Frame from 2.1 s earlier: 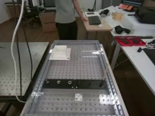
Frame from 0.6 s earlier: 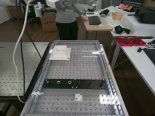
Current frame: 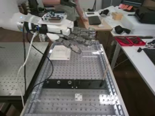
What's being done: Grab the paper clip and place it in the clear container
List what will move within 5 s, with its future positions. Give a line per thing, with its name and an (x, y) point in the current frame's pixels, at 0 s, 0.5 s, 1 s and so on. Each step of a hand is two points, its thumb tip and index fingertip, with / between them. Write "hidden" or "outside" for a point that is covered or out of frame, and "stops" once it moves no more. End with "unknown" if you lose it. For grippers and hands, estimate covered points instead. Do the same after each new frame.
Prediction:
five-fingered robot hand: (84, 39)/(94, 31) (76, 68)/(91, 67) (78, 78)/(91, 78) (80, 89)/(90, 89) (82, 93)/(88, 92) (82, 93)/(87, 92) (82, 94)/(87, 93) stops
human hand in black glove on the left: (73, 5)/(77, 5) (72, 12)/(76, 13) (74, 15)/(77, 17) (76, 18)/(79, 20) (77, 20)/(80, 22) (77, 21)/(81, 23) (77, 22)/(82, 24) stops

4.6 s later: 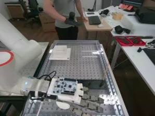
five-fingered robot hand: (82, 94)/(86, 93) (82, 94)/(86, 93) (82, 94)/(87, 93) (82, 94)/(87, 93) (82, 93)/(86, 92) (82, 78)/(87, 77) (87, 48)/(92, 46) (92, 29)/(98, 25) (97, 35)/(102, 32) (100, 45)/(104, 43) (99, 49)/(104, 48)
human hand in black glove on the left: (77, 22)/(82, 24) (78, 22)/(82, 24) (78, 22)/(82, 24) (78, 22)/(82, 24) (78, 21)/(81, 23) (78, 13)/(82, 13) (79, 7)/(83, 6) (81, 5)/(84, 4) (82, 9)/(86, 9) (83, 13)/(87, 13) (83, 14)/(86, 14)

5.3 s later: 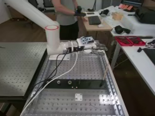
five-fingered robot hand: (99, 50)/(103, 49) (97, 50)/(102, 47) (97, 49)/(103, 45) (98, 47)/(105, 43) (98, 45)/(107, 41) (93, 31)/(106, 24) (87, 30)/(102, 20) (82, 37)/(100, 23) (82, 38)/(100, 23) (82, 39)/(100, 23) (82, 39)/(100, 21)
human hand in black glove on the left: (83, 14)/(86, 14) (83, 14)/(86, 14) (82, 11)/(86, 12) (82, 8)/(86, 8) (82, 4)/(86, 4) outside outside outside outside outside outside
bare human hand on the right: (83, 21)/(87, 21) (83, 21)/(87, 21) (83, 21)/(87, 21) (83, 21)/(87, 21) (83, 21)/(87, 21) outside (87, 18)/(93, 18) (88, 19)/(95, 19) (86, 18)/(93, 18) outside outside

